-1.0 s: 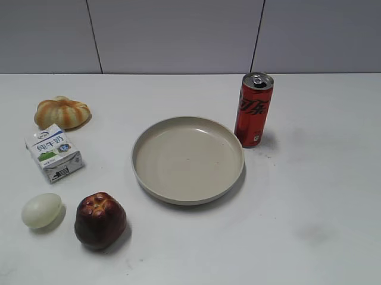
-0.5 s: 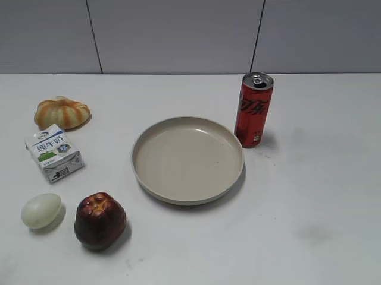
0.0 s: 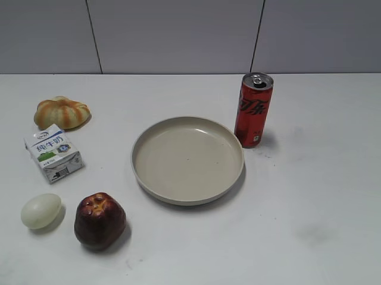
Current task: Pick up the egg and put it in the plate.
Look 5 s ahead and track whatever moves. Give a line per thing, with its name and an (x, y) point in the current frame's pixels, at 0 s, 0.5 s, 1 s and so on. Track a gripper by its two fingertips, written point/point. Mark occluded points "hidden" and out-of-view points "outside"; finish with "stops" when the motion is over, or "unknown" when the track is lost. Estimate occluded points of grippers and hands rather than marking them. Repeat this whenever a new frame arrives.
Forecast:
pale egg: (42, 210) (42, 210) (42, 210) (44, 185) (46, 160) (68, 146) (114, 148) (160, 149) (177, 151) stops
robot's left gripper: outside outside (13, 197)/(43, 211) (29, 211)/(55, 224) (30, 216)/(49, 225) (85, 100)/(104, 109) (173, 128)/(190, 139) (172, 141)/(196, 157) (143, 93)/(171, 107) (43, 30)/(77, 37) outside

